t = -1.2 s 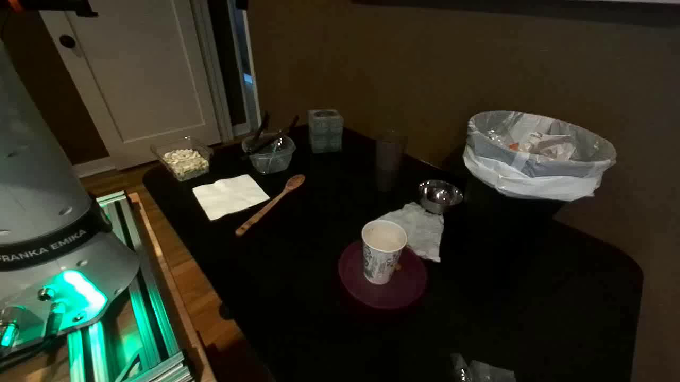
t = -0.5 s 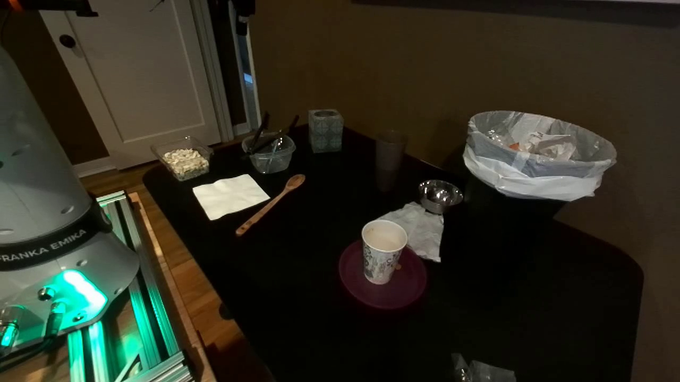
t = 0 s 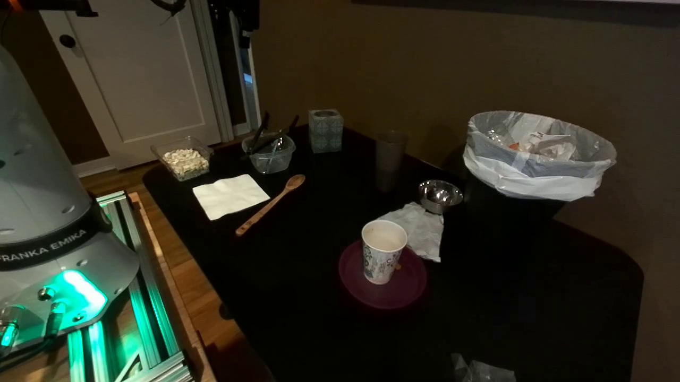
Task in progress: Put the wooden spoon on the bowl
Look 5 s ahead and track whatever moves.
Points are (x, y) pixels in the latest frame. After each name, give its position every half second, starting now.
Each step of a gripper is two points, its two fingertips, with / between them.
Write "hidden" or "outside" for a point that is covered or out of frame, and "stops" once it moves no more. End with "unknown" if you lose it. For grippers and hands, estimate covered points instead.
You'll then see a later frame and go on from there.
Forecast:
gripper: (245, 48)/(225, 35) (259, 84)/(232, 71) (262, 98)/(234, 84) (273, 130)/(244, 120) (273, 148)/(245, 139) (280, 169)/(253, 161) (284, 186)/(259, 179) (283, 199)/(267, 193) (288, 196)/(273, 190) (290, 197)/(273, 188) (290, 196)/(283, 192)

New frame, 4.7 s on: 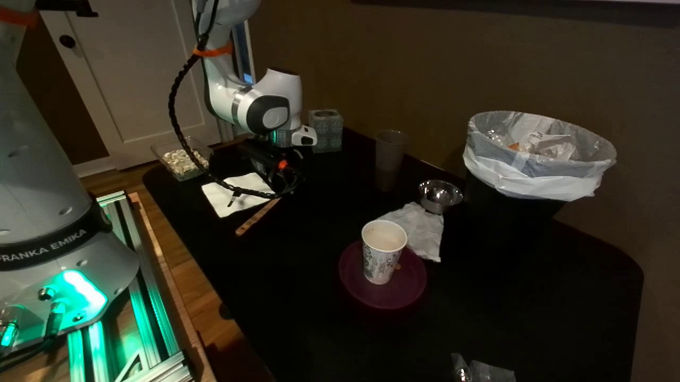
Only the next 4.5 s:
wooden spoon: (272, 204) (272, 200) (271, 183) (253, 146) (241, 122) (241, 118) (245, 118) (253, 126) (261, 133) (261, 137)
gripper: (291, 196)/(275, 188) (289, 195)/(285, 192) (297, 176)/(292, 174) (275, 130)/(269, 129) (258, 113)/(252, 113) (249, 104)/(243, 104) (257, 111)/(251, 111) (261, 127)/(256, 126) (274, 126)/(269, 125) (272, 131)/(267, 131)

